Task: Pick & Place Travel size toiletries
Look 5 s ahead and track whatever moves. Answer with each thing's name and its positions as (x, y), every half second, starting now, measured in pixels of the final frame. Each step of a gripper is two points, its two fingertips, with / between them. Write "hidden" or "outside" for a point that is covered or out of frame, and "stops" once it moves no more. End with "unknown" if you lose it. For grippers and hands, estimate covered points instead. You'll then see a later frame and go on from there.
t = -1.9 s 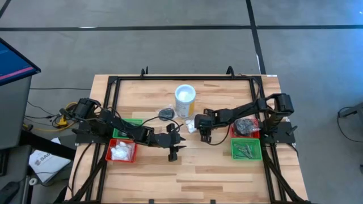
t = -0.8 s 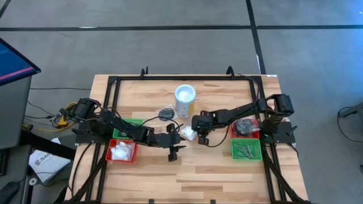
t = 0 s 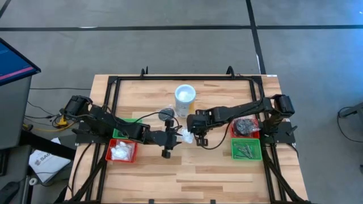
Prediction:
white toiletry in clear bag: (187, 135) (183, 134) (182, 131) (181, 129) (181, 128) (180, 127) (174, 130) (161, 134) (147, 137) (136, 141) (131, 144)
robot's left gripper: (183, 135)/(182, 141) (180, 133)/(180, 138) (179, 128)/(178, 135) (176, 125)/(176, 131) (175, 124)/(175, 126) (175, 124)/(175, 124) (171, 128)/(171, 128) (156, 133)/(156, 133) (141, 135)/(141, 136) (128, 141)/(128, 141) (121, 147)/(121, 148)
robot's right gripper: (195, 131)/(195, 131) (193, 128)/(193, 128) (190, 128)/(190, 128) (189, 127)/(189, 127) (189, 127)/(189, 127) (189, 125)/(189, 124) (192, 128)/(192, 125) (193, 134)/(192, 131) (193, 136)/(192, 133) stops

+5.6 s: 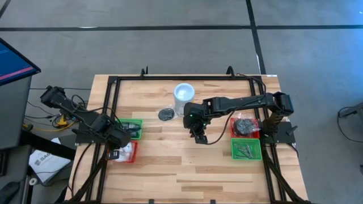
robot's left gripper: (119, 148)/(119, 148) (116, 151)/(116, 151) (120, 145)/(120, 148) (120, 143)/(121, 149) (130, 134)/(131, 140) (141, 122)/(143, 127) (151, 113)/(152, 118) (154, 112)/(155, 117) (156, 109)/(157, 116) stops

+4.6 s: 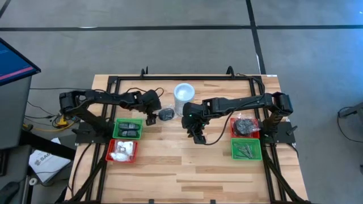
round black toiletry in clear bag: (166, 114) (167, 114) (167, 117) (168, 120) (168, 127) (170, 137) (173, 140) (175, 139) (177, 138) (178, 137) (180, 136)
robot's left gripper: (157, 109)/(158, 116) (158, 109)/(158, 116) (158, 113)/(158, 116) (159, 117)/(159, 117) (162, 125)/(162, 125) (164, 134)/(164, 134) (166, 137)/(166, 137) (167, 138)/(167, 138) (170, 130)/(170, 130) (170, 129)/(170, 129) (170, 124)/(170, 124)
robot's right gripper: (188, 137)/(188, 134) (188, 137)/(188, 134) (188, 137)/(188, 134) (188, 137)/(188, 134) (187, 137)/(186, 134) (183, 136)/(182, 133) (180, 137)/(179, 131) (179, 138)/(177, 129) (179, 138)/(177, 129) (178, 134)/(178, 133) (180, 134)/(180, 133)

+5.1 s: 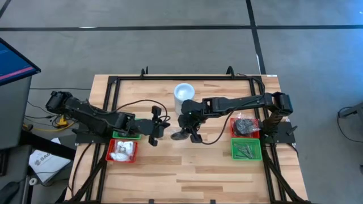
round black toiletry in clear bag: (180, 136) (192, 135) (206, 132) (217, 130) (229, 129) (241, 128) stops
robot's right gripper: (181, 134)/(181, 133) (191, 132)/(191, 132) (206, 131)/(206, 130) (218, 127)/(218, 127) (231, 125)/(231, 125) (240, 125)/(240, 125) (241, 128)/(241, 128) (240, 128)/(241, 125) (239, 130)/(242, 123) (235, 119)/(239, 113) (221, 111)/(222, 103)

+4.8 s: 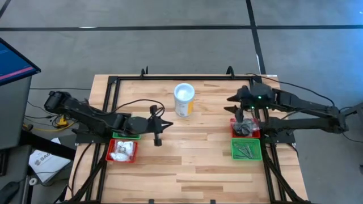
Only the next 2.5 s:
robot's left gripper: (173, 123)/(173, 123) (172, 119)/(172, 119) (151, 112)/(152, 112) (146, 115)/(146, 115) (141, 108)/(141, 108) (141, 111)/(141, 111)
robot's right gripper: (224, 109)/(227, 101) (218, 110)/(220, 101) (226, 111)/(228, 102) (230, 114)/(232, 105) (230, 119)/(231, 109) (229, 120)/(230, 110)

